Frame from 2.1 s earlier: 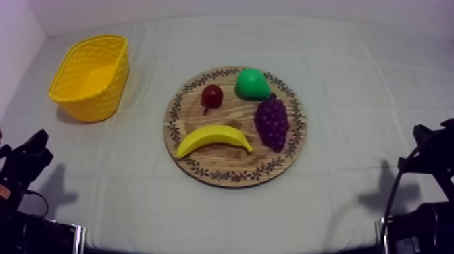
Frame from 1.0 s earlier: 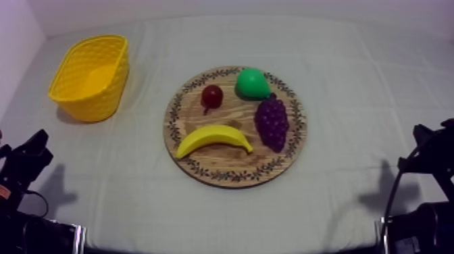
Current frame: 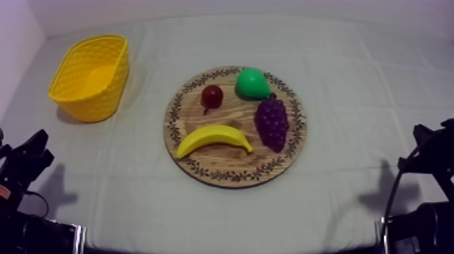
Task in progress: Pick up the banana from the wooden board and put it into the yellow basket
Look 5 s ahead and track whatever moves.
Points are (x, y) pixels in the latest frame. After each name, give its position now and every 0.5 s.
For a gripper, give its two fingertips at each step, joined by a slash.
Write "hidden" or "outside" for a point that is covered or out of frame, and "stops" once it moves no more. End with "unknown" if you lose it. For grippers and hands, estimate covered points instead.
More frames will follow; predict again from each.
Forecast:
robot's left gripper: (46, 134)/(46, 134) (51, 134)/(51, 134) (42, 96)/(42, 96) (65, 21)/(65, 21) (142, 3)/(143, 5) (179, 82)/(180, 85) (170, 111)/(174, 121) (163, 99)/(180, 147) (176, 115)/(194, 162) (192, 123)/(210, 164) (201, 121)/(219, 155)

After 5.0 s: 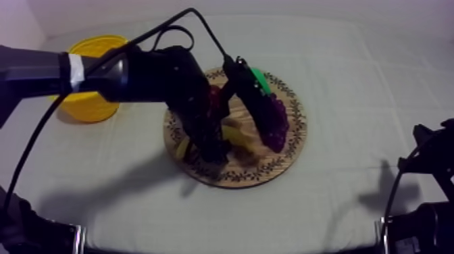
yellow toy banana: (214, 139) (216, 141) (212, 117) (176, 46) (130, 51) (84, 57) (91, 70) (95, 80) stops
robot's left gripper: (201, 121)/(219, 155) (207, 134)/(219, 152) (203, 116)/(214, 132) (155, 33)/(170, 46) (93, 24)/(108, 31) (76, 60)/(91, 64) (83, 73)/(97, 75) (81, 67)/(106, 73) (92, 75)/(96, 76) (78, 96)/(79, 96) (60, 137)/(60, 137)

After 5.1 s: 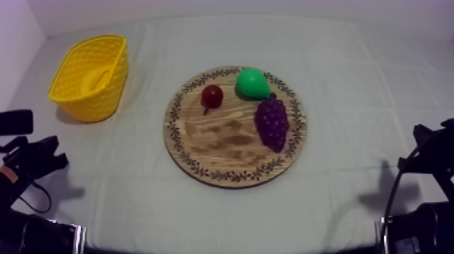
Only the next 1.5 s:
robot's left gripper: (58, 141)/(58, 141) (51, 142)/(51, 142) (48, 138)/(48, 138) (50, 135)/(50, 135)

